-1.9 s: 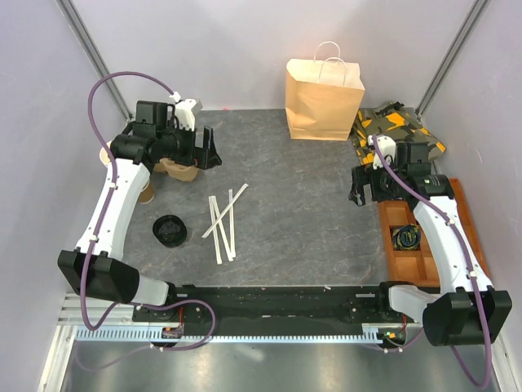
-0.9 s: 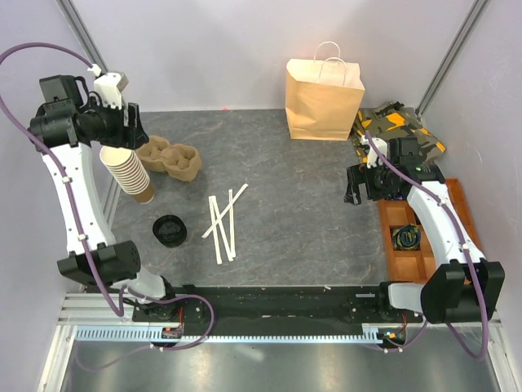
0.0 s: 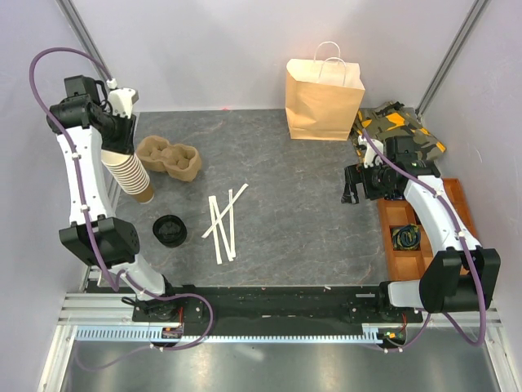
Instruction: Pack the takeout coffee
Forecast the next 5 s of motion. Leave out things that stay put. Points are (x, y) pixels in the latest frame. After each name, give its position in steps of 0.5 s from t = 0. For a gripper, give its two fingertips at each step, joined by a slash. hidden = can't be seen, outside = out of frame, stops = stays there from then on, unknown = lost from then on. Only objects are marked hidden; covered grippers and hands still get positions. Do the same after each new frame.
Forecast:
brown paper cup: (119, 162) (119, 163) (118, 164) (114, 154) hidden hidden (289, 176) hidden hidden (291, 212) (291, 212)
robot's left gripper: (126, 151)/(133, 152) (130, 158)/(134, 159) (130, 158)/(130, 158) (120, 147)/(120, 147) (117, 120)/(117, 120) (201, 130)/(201, 130) (283, 208)/(283, 208) (296, 220)/(296, 220) (293, 213)/(295, 231) (235, 162)/(253, 187) (179, 198)/(196, 221)
robot's right gripper: (343, 200)/(366, 195) (343, 200)/(365, 195) (343, 201)/(365, 195) (343, 201)/(365, 195) (342, 201)/(364, 195) (342, 199)/(364, 194) (344, 199)/(367, 193) (346, 199)/(369, 193) (345, 200)/(369, 194) (346, 193)/(369, 187) (352, 175)/(377, 166)

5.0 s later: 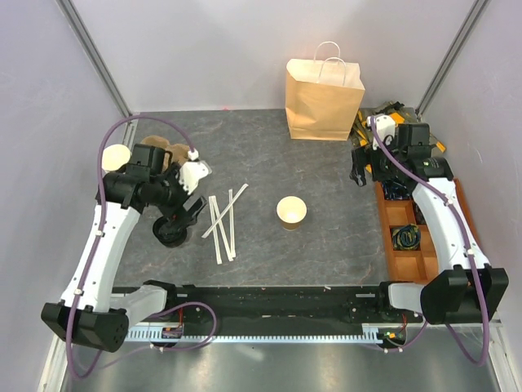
black cup lid: (170, 229) hidden (170, 229) (170, 228) (170, 227) (171, 226) (171, 226) (170, 225) hidden (264, 180) (278, 179)
robot's left gripper: (179, 199)/(196, 221) (167, 221)/(173, 245) (170, 220)/(170, 240) (172, 226)/(171, 239) (171, 233)/(171, 233) (168, 224)/(168, 229) (170, 224)/(171, 235) (170, 229)/(171, 230) (168, 215)/(168, 215) (250, 191)/(250, 191) (278, 189)/(278, 189)
robot's right gripper: (352, 175)/(377, 166) (345, 179)/(367, 168) (343, 185)/(363, 175) (342, 186)/(362, 176) (342, 186)/(362, 176) (341, 184)/(361, 174) (340, 183)/(360, 173) (339, 184)/(359, 174) (339, 182)/(358, 172) (338, 169)/(358, 148) (337, 179)/(353, 157)

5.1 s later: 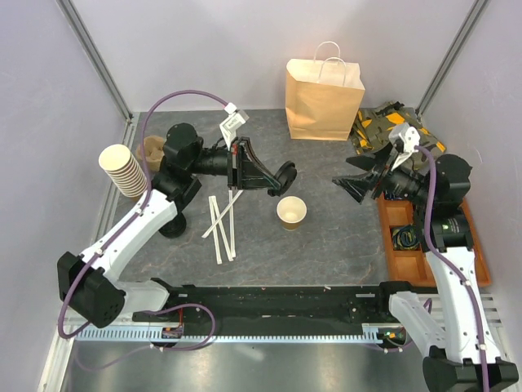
black cup lid: (283, 179) (289, 187) (289, 217) (287, 223) (285, 227) (286, 217) (284, 204) (281, 197) stops
robot's left gripper: (280, 185)/(280, 185) (284, 190)/(284, 190) (284, 219)/(284, 219) (284, 225)/(284, 225) (282, 228)/(281, 229) (265, 181)/(265, 187) (253, 192)/(256, 207) (265, 192)/(267, 202) (268, 188)/(270, 195) (271, 189)/(272, 191) (271, 187)/(273, 192)
robot's right gripper: (334, 177)/(347, 159) (325, 173)/(333, 153) (312, 223)/(311, 189) (297, 225)/(296, 204) (293, 229)/(292, 218) (292, 227)/(292, 227) (285, 203)/(285, 203) (285, 197)/(285, 197) stops

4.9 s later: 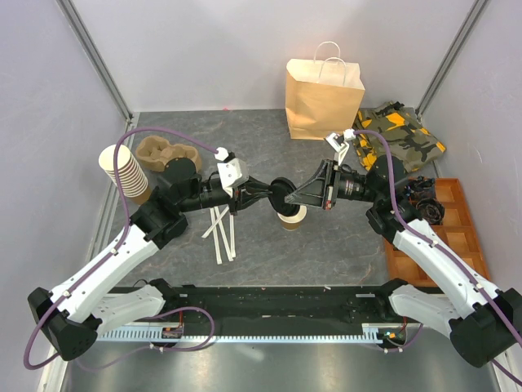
black cup lid: (284, 197) (284, 197) (287, 195) (290, 192) (288, 207) stops
robot's left gripper: (271, 188)/(272, 192) (272, 189)/(273, 190) (274, 192)/(274, 192) (281, 184)/(281, 184) (281, 197)/(281, 197) (283, 198)/(283, 198) (285, 199)/(285, 199) (284, 199)/(284, 199) (279, 195)/(287, 199) (265, 182)/(276, 186) (277, 192)/(284, 193)
robot's right gripper: (286, 198)/(286, 198) (286, 199)/(286, 199) (288, 198)/(289, 193) (308, 170)/(321, 166) (321, 190)/(341, 187) (321, 201)/(329, 200) (318, 202)/(325, 201) (317, 202)/(324, 200) (316, 202)/(324, 201) (302, 202)/(303, 202) (292, 207)/(292, 207)

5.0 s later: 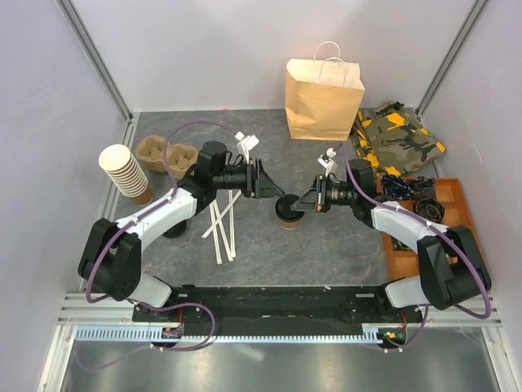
robot's left gripper: (277, 192)/(284, 193) (278, 189)/(283, 190) (282, 195)/(282, 195) (285, 196)/(286, 196) (280, 208)/(281, 209) (279, 204)/(280, 205) (283, 200)/(284, 200) (276, 213)/(277, 214) (279, 193)/(283, 196) (293, 197)/(296, 198) (296, 202)/(297, 202)
robot's right gripper: (292, 207)/(292, 207) (295, 213)/(295, 213) (295, 213)/(295, 213) (295, 211)/(295, 211) (294, 211)/(294, 211) (294, 210)/(294, 210) (294, 210)/(294, 210) (293, 209)/(293, 209) (294, 207)/(294, 207) (299, 200)/(299, 200) (306, 195)/(306, 195)

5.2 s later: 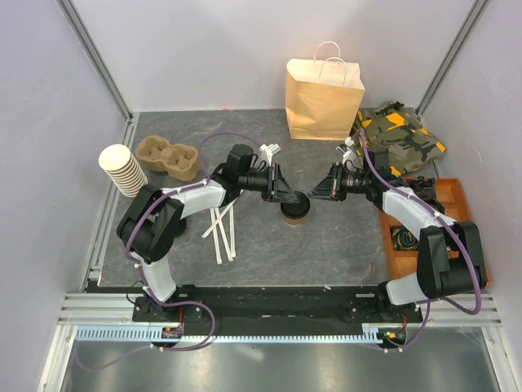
robot's right gripper: (308, 195)/(308, 195) (312, 189)/(313, 189) (308, 191)/(311, 190) (304, 189)/(306, 188) (302, 197)/(302, 197) (302, 196)/(302, 196) (301, 203)/(301, 202) (302, 178)/(303, 178) (300, 191)/(301, 191) (302, 189)/(303, 189) (296, 193)/(297, 193)

